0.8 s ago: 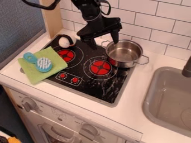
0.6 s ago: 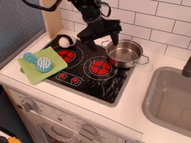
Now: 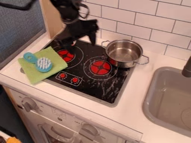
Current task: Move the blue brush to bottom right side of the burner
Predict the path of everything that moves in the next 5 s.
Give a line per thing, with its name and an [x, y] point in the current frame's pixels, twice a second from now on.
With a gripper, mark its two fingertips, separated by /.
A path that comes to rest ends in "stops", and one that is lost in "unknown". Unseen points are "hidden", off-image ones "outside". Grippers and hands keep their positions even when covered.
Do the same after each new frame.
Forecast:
blue brush: [39, 62] [39, 62] [39, 62] [37, 62] [35, 63] [36, 62] [37, 61] [40, 52] [63, 47] [90, 59] [99, 75]
black robot gripper: [72, 53]/[93, 45] [50, 49]/[67, 36] [37, 60]/[53, 47] [33, 71]/[49, 59] [33, 77]/[49, 65] [36, 75]/[50, 65] [39, 73]/[50, 65] [43, 63]/[54, 55] [64, 61]/[77, 52] [90, 74]/[104, 66] [98, 91]/[112, 83]

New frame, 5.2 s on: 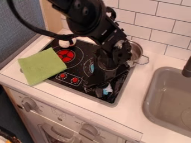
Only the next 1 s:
blue brush: [101, 81] [96, 83] [95, 84]
black robot gripper: [100, 97]/[114, 89] [93, 94]/[114, 84] [90, 90]/[115, 78]

